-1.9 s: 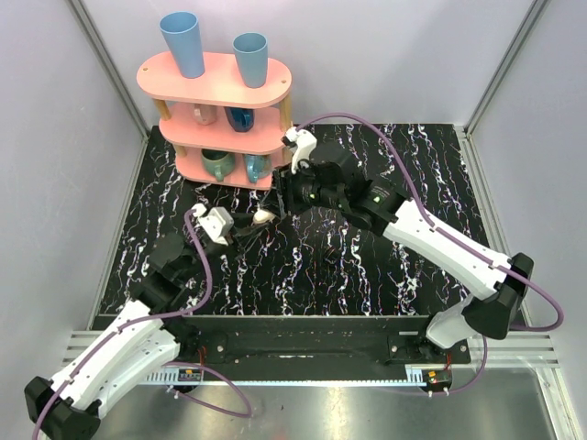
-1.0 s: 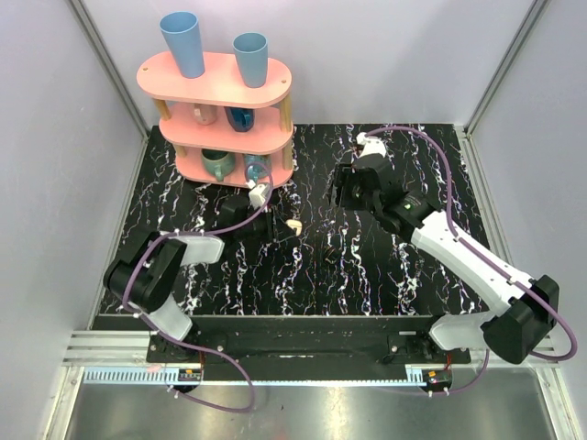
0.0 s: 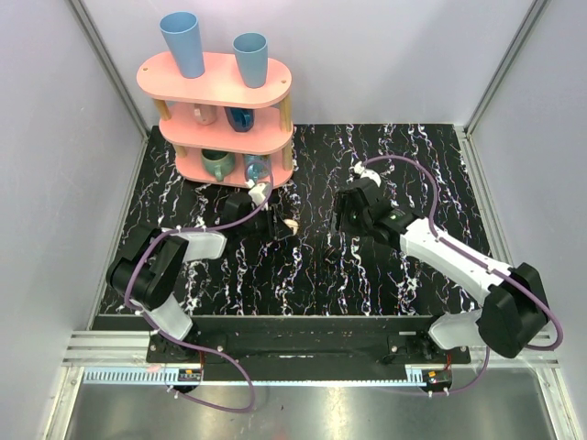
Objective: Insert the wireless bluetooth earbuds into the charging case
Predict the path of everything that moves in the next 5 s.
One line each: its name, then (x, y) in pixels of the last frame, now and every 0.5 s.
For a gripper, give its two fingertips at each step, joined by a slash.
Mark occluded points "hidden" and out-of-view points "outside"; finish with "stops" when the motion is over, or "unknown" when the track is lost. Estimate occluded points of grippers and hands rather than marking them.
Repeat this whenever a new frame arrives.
white earbud case: (291, 225) (300, 223) (304, 222) stops
black charging case: (331, 255) (331, 255) (331, 255) (331, 255) (328, 255) (327, 254) (327, 253) (327, 252) hidden hidden (296, 180)
left gripper: (289, 219)/(294, 234) (282, 217)/(288, 234) (272, 213)/(278, 222) (266, 211)/(272, 216) (266, 211)/(271, 216) (266, 211)/(271, 216) (265, 212)/(271, 217) (264, 213)/(271, 219) (263, 215)/(269, 220) (260, 215)/(274, 225) (263, 212)/(287, 228)
right gripper: (335, 235)/(331, 225) (335, 253)/(329, 247) (336, 255)/(327, 252) (336, 258)/(325, 257) (332, 258)/(319, 257) (332, 258)/(319, 254) (333, 257)/(318, 254) (333, 257)/(318, 255) (333, 255)/(318, 252) (308, 213)/(300, 204) (296, 190)/(289, 176)

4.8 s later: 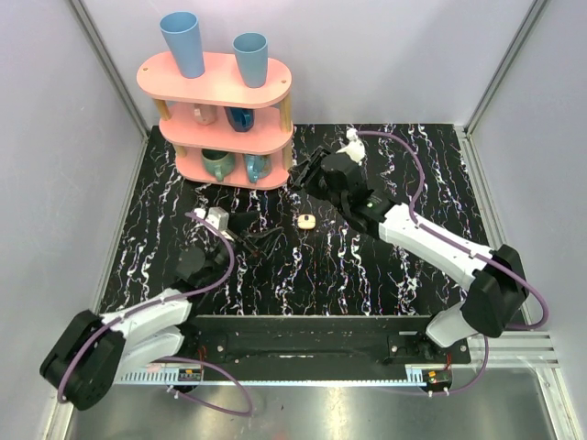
black charging case: (297, 178) (293, 185) (289, 185) (287, 184) (285, 186) (284, 186) (279, 183) (271, 181) (275, 206) (277, 220) (278, 221)
left gripper: (260, 214)/(283, 230) (271, 208)/(295, 222) (278, 198)/(298, 209) (281, 192)/(296, 201) (282, 189)/(294, 198) (282, 188)/(293, 197) (278, 183)/(288, 192) (274, 178)/(281, 187) (280, 202)/(282, 213) (283, 216)/(282, 228) (283, 217)/(283, 230)
right gripper: (296, 188)/(291, 172) (296, 194)/(286, 182) (293, 194)/(282, 182) (291, 192)/(279, 180) (289, 193)/(278, 181) (289, 193)/(277, 181) (292, 195)/(280, 181) (295, 203)/(283, 186) (299, 221)/(287, 209) (298, 232)/(287, 223) (293, 232)/(282, 225)

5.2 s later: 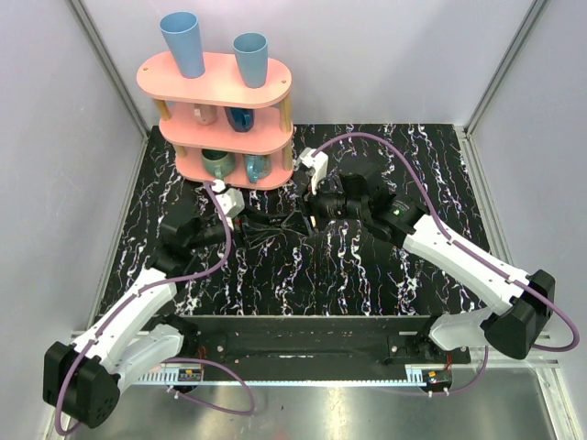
black charging case: (278, 221) (278, 222) (276, 222) (265, 221) (240, 224) (229, 225) (224, 225) (219, 224) stops
left gripper: (283, 217)/(283, 230) (282, 221)/(283, 233) (279, 222)/(281, 235) (268, 221)/(271, 233) (240, 225)/(249, 234) (228, 227)/(240, 233) (223, 227)/(235, 233) (218, 226)/(230, 232) stops
right gripper: (292, 231)/(281, 224) (289, 226)/(278, 217) (290, 219)/(280, 208) (305, 201)/(295, 189) (308, 214)/(299, 205) (286, 243)/(276, 237) (268, 254)/(257, 250) (260, 267)/(250, 262) (260, 269)/(251, 262) (266, 269)/(257, 262) (283, 267)/(274, 261)

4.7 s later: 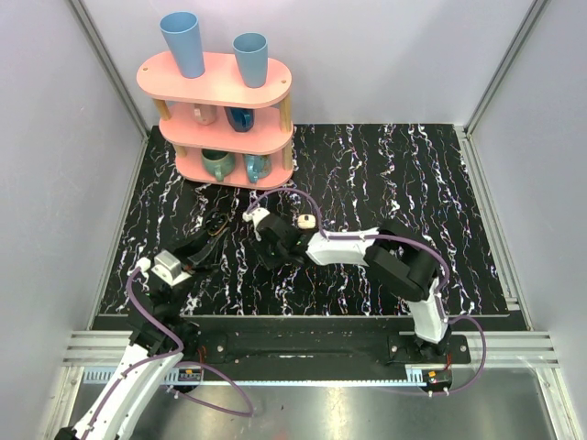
right gripper: (269, 269)/(260, 262) (295, 264)/(286, 260) (315, 261)/(306, 258) (315, 263)/(307, 261) (317, 265)/(309, 263) (313, 274)/(305, 273) (314, 278)/(305, 277) (309, 272)/(301, 272) (305, 268)/(296, 268) stops

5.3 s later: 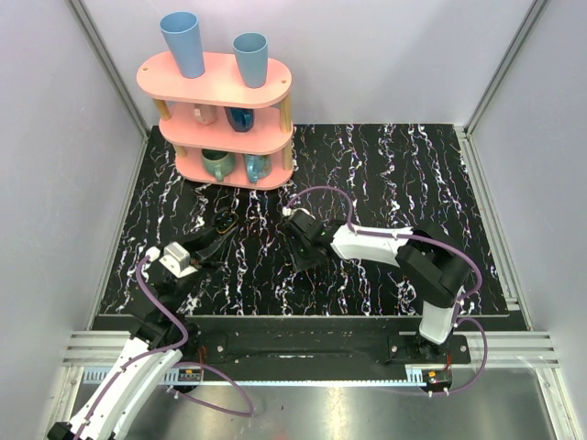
black charging case: (226, 221) (226, 221) (226, 221) (226, 221) (227, 221) (227, 221) (227, 220) (232, 213) (238, 210) stops
left gripper: (225, 225)/(237, 230) (225, 225)/(237, 230) (225, 225)/(237, 230) (225, 224)/(237, 230) (226, 224)/(238, 229) (226, 224)/(238, 229) (226, 223)/(238, 228) (232, 217)/(243, 223) (238, 212)/(249, 220) (242, 215)/(252, 222) (243, 215)/(253, 223)
right gripper: (303, 271)/(294, 271) (302, 272)/(294, 272) (302, 273)/(294, 273) (301, 274)/(294, 274) (300, 275)/(293, 275) (299, 276)/(294, 276) (296, 269)/(293, 269) (290, 230)/(285, 227) (290, 197)/(286, 193) (269, 195)/(265, 192) (249, 208)/(246, 204)

